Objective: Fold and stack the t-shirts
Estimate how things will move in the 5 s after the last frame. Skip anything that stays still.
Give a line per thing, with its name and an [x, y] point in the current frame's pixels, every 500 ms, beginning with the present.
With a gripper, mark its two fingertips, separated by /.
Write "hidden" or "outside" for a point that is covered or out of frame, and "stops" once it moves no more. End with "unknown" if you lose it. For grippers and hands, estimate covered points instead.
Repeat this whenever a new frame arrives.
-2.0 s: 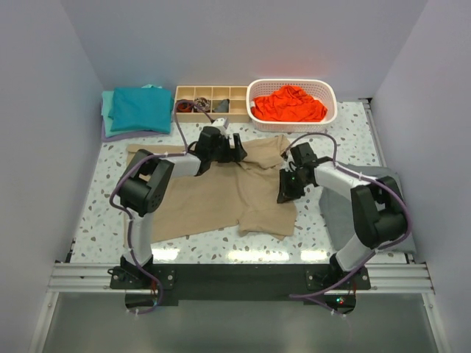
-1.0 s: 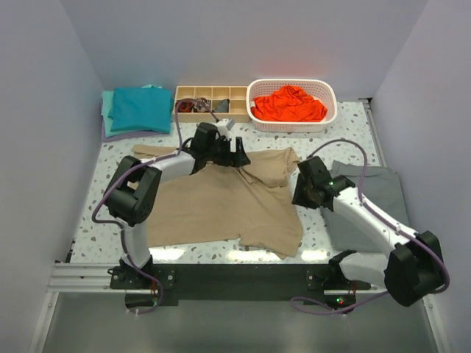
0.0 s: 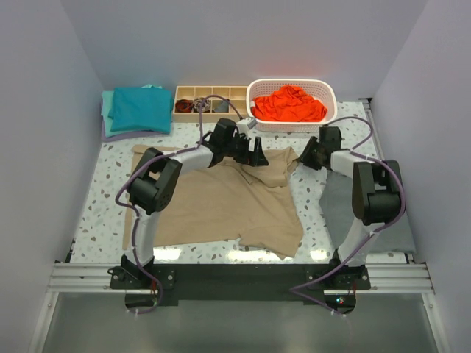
robot's left gripper: [254, 159]/[268, 163] [252, 161]/[266, 165] [251, 163]/[266, 167] [241, 158]/[256, 161] [198, 139]/[220, 139] [150, 155]/[172, 148] [145, 157]/[165, 147] [148, 152]/[161, 144] [154, 145]/[154, 145] [149, 148]/[159, 142] [154, 144]/[154, 144]
robot's right gripper: [298, 160]/[304, 163] [293, 154]/[298, 158] [296, 145]/[301, 149] [292, 155]/[296, 158] [291, 157]/[291, 157] [303, 143]/[303, 143] [303, 146]/[303, 146] [303, 149]/[303, 149] stops

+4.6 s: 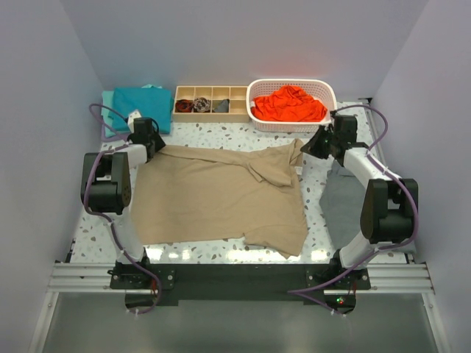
tan t-shirt: [220, 196] [220, 194] [222, 187] [229, 164] [223, 171] [218, 186] [219, 197] [233, 198] [236, 194] [233, 188] [233, 189]
robot's left gripper: [150, 148]/[159, 143] [154, 144]/[154, 144] [141, 123]/[141, 123] [122, 114]/[122, 114] [52, 113]/[53, 112] [24, 122]/[24, 122] [61, 129]/[61, 129] [141, 144]/[141, 144] [143, 142]/[144, 142] [151, 132]/[151, 132] [139, 131]/[157, 123]
robot's right gripper: [302, 149]/[302, 149] [302, 150]/[302, 150] [310, 137]/[310, 137] [331, 124]/[331, 124] [383, 132]/[383, 132] [402, 140]/[402, 140] [364, 147]/[364, 147] [331, 147]/[331, 147] [320, 143]/[320, 143] [315, 132]/[315, 132] [310, 120]/[321, 123]

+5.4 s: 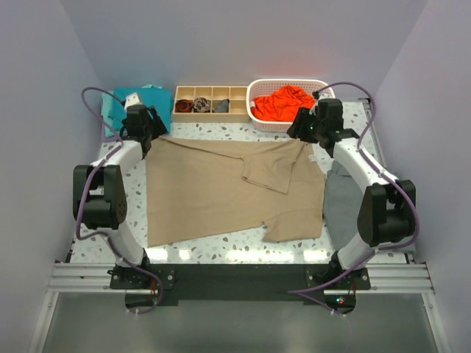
robot's left gripper: [145, 133]/[161, 125] [156, 139]/[168, 132] [159, 141]/[167, 136] [166, 140]/[168, 139] [167, 140]/[167, 139] [167, 139]/[168, 139] [167, 140]/[167, 139] [167, 141]/[167, 140] [164, 141]/[164, 141] [168, 155]/[168, 155] [165, 160]/[165, 160]
robot's right gripper: [289, 132]/[300, 134] [289, 138]/[300, 141] [289, 139]/[300, 141] [289, 140]/[299, 142] [287, 151]/[299, 155] [284, 174]/[293, 178] [284, 178]/[288, 180] [285, 178]/[285, 178] [301, 155]/[301, 155] [306, 164]/[306, 164] [307, 170]/[307, 170]

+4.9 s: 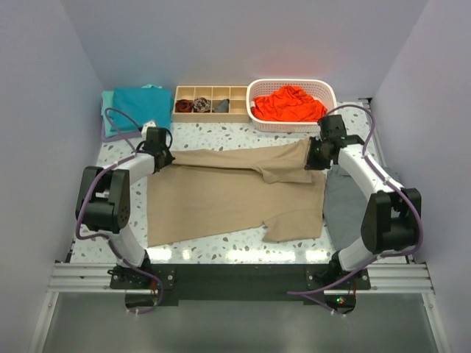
robot's left gripper: [166, 160]/[166, 160] [162, 169]/[169, 166] [161, 165]/[164, 163] [162, 162]/[164, 161] [166, 163]/[168, 162] [167, 162]/[169, 161] stops
robot's right gripper: [307, 168]/[307, 168] [306, 172]/[306, 172] [307, 171]/[307, 171] [297, 167]/[297, 167] [299, 163]/[299, 163] [301, 177]/[310, 180] [284, 175]/[295, 174] [260, 187]/[269, 182] [261, 185]/[267, 181] [265, 184]/[265, 184] [260, 178]/[260, 178]

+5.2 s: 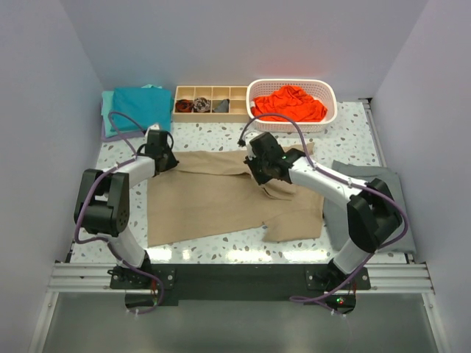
robot's left gripper: [171, 164]/[174, 163] [171, 163]/[176, 161] [182, 155]/[186, 154] [187, 145]/[193, 143] [181, 156]/[187, 154] [179, 143]/[186, 141] [176, 140]/[186, 139] [177, 145]/[189, 143] [154, 194]/[166, 187] [153, 216]/[165, 209] [154, 217]/[164, 210]
robot's right gripper: [256, 178]/[256, 178] [261, 180]/[275, 172] [285, 178]/[294, 176] [284, 166]/[296, 166] [285, 163]/[297, 164] [285, 162]/[296, 164] [281, 177]/[295, 177] [288, 169]/[303, 169] [292, 219]/[307, 222] [297, 240]/[311, 245] [296, 237]/[296, 237]

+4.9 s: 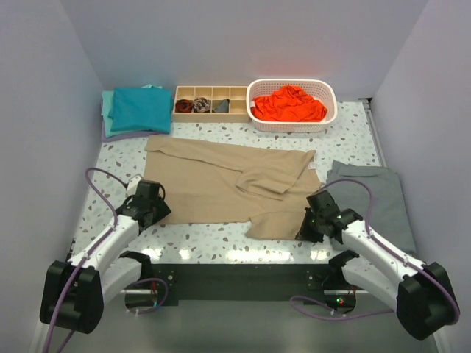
tan t-shirt: [230, 186] [229, 185] [228, 184] [227, 184] [227, 184] [227, 184] [227, 184] [228, 179] [230, 174] stops
robot's left gripper: [153, 218]/[165, 210] [158, 215]/[161, 213] [156, 206]/[160, 204] [160, 214]/[171, 207] [164, 226]/[176, 215] [165, 223]/[169, 219] [165, 220]/[165, 220] [162, 200]/[162, 200] [162, 179]/[162, 179] [152, 174]/[169, 172] [153, 184]/[171, 180]
robot's right gripper: [297, 238]/[297, 238] [293, 221]/[293, 221] [290, 200]/[290, 200] [291, 199]/[292, 199] [292, 198]/[294, 198] [293, 197]/[295, 197] [293, 192]/[293, 192] [293, 186]/[294, 186] [295, 172]/[295, 172] [290, 163]/[302, 163] [282, 178]/[294, 180]

